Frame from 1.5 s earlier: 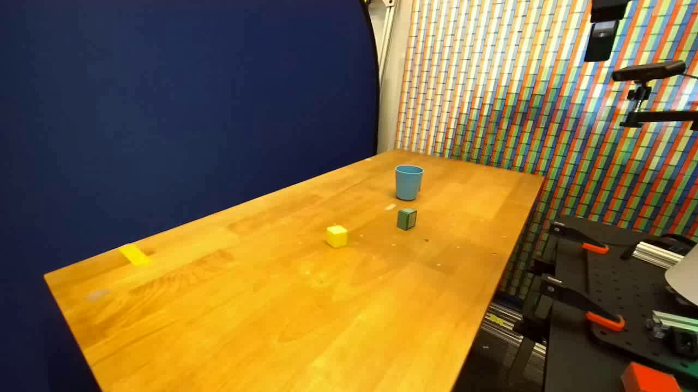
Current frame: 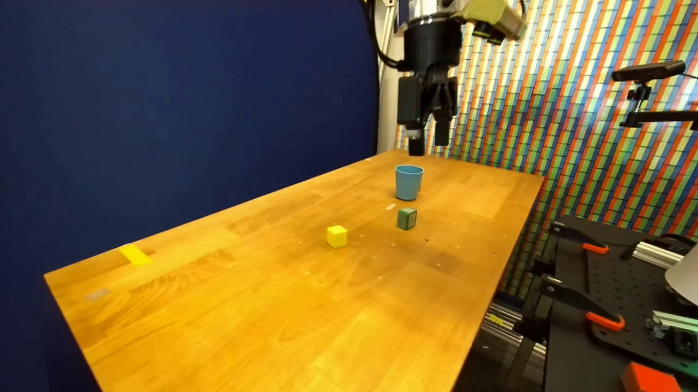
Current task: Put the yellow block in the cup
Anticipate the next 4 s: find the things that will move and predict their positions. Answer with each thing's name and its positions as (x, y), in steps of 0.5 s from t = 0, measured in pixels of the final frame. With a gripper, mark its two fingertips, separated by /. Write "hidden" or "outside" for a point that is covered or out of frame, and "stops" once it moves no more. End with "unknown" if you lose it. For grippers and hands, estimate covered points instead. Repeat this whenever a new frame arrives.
yellow block: (337, 236) (337, 236) (337, 236) (341, 231) (362, 206) (384, 182) (402, 162) (411, 156) hidden
gripper: (439, 146)/(417, 156) (377, 189)/(351, 204) (345, 215)/(316, 230) (351, 231)/(321, 243) (347, 234)/(334, 238) (375, 182)/(362, 184) (411, 163)/(399, 164) (421, 155)/(409, 157) (431, 151)/(404, 155)

